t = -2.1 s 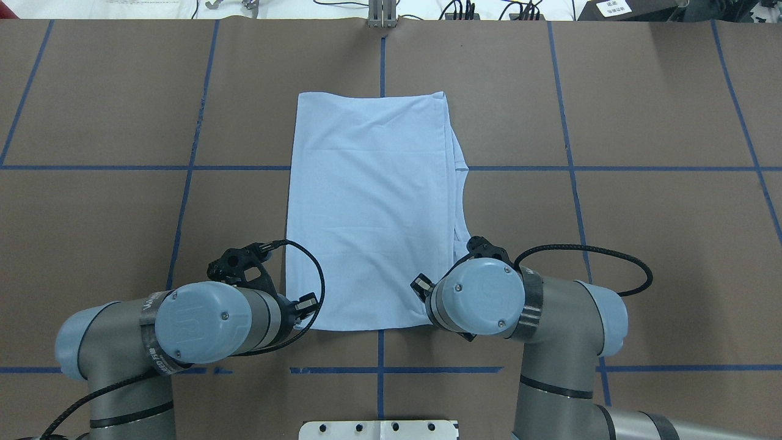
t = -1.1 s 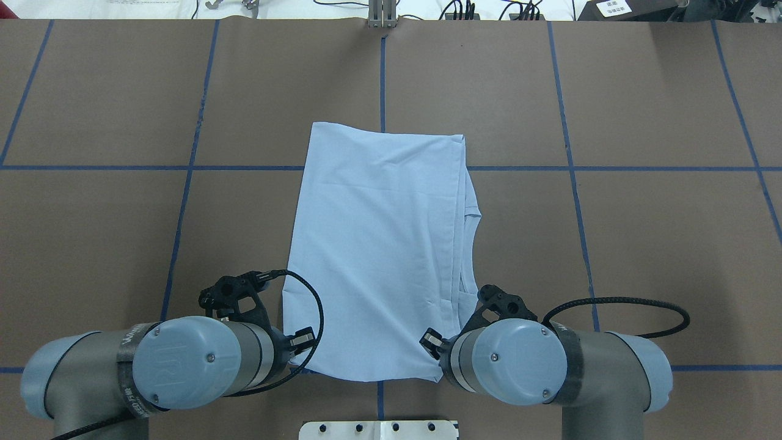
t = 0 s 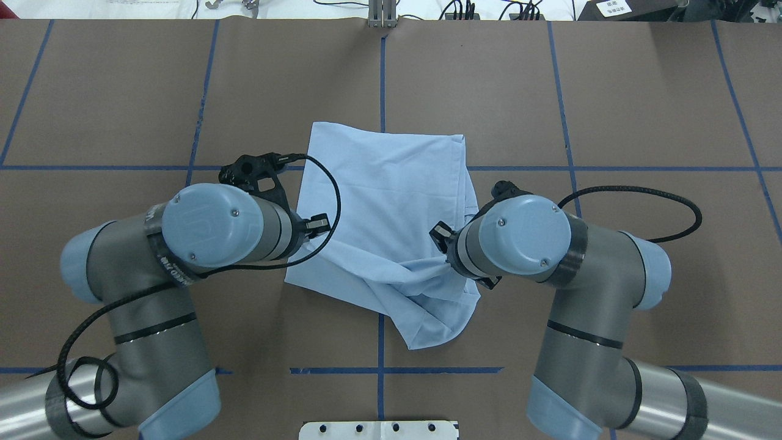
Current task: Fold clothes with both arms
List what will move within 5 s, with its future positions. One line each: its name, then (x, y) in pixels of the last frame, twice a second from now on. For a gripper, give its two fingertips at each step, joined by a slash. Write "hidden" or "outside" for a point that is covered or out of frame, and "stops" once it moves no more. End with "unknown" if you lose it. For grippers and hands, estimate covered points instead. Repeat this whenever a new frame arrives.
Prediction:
light blue shirt: (384, 225) (388, 198) (376, 163) stops
robot's left gripper: (305, 233)/(306, 233) (327, 132)/(328, 132) (305, 80)/(317, 77) (280, 70)/(320, 61) (244, 77)/(285, 72) (218, 88)/(260, 83) (213, 92)/(254, 86) stops
robot's right gripper: (451, 257)/(452, 258) (450, 163)/(451, 164) (456, 118)/(472, 132) (440, 103)/(473, 129) (410, 118)/(449, 139) (403, 153)/(444, 160) (406, 193)/(437, 186) (403, 186)/(432, 178) (405, 183)/(426, 176) (405, 184)/(424, 179) (404, 186)/(420, 181)

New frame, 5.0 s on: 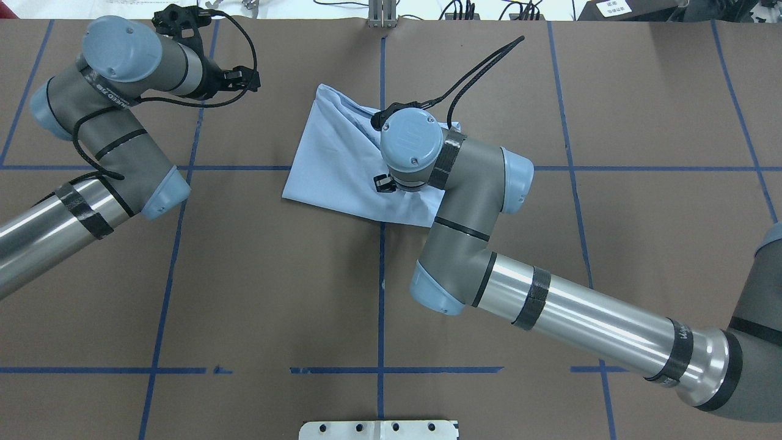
light blue shirt: (376, 163) (376, 163) (381, 161) (390, 156) stops
robot's left gripper: (213, 92)/(255, 87) (215, 91)/(256, 85) (217, 90)/(258, 84) (219, 89)/(261, 83) (222, 86)/(264, 81) (162, 55)/(205, 56) (5, 30)/(53, 42) outside outside outside outside
robot's right gripper: (404, 186)/(420, 181) (413, 182)/(416, 181) (445, 140)/(446, 140) (475, 119)/(476, 119) (466, 104)/(491, 97) (546, 56)/(590, 47) (747, 63)/outside outside outside outside outside

